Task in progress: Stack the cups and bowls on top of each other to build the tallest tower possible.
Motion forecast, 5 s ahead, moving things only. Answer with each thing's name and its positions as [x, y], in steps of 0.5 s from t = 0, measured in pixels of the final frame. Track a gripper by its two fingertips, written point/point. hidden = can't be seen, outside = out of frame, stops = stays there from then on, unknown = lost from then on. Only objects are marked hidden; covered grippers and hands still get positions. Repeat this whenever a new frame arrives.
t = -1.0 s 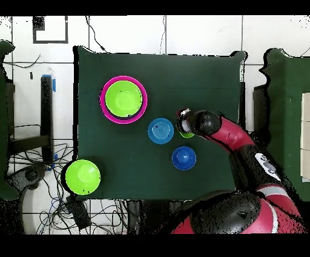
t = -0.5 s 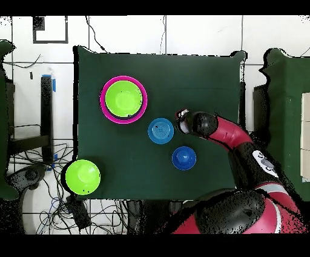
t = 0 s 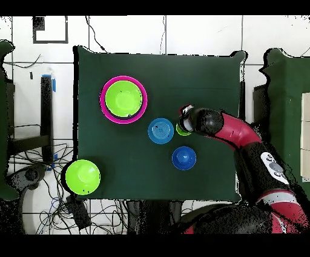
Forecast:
robot gripper: [184, 119]/[198, 122] [189, 118]/[204, 121] [185, 116]/[199, 120] [174, 115]/[189, 118] [164, 114]/[178, 117] [163, 118]/[177, 120] [165, 121]/[178, 124] [166, 125]/[179, 127] [166, 125]/[178, 128] [165, 125]/[176, 127] [172, 122]/[175, 123]

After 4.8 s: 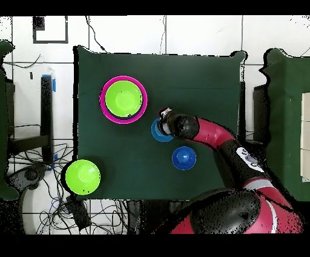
small green cup: hidden [218, 112] [229, 90] [229, 63] [211, 50] [227, 48] [261, 44] [281, 35] [284, 22] [280, 13] hidden
light blue translucent bowl: [164, 129] hidden [176, 107] [167, 103] [153, 100] [137, 99] [126, 100] [121, 100] [121, 101] [124, 99] [124, 98]
robot gripper: [170, 124]/[174, 125] [176, 117]/[179, 118] [172, 109]/[176, 110] [160, 103]/[164, 104] [147, 101]/[151, 102] [132, 100]/[136, 101] [122, 100]/[126, 101] [116, 100]/[120, 101] [118, 101]/[121, 102] [127, 101]/[131, 103] [133, 101]/[139, 104]

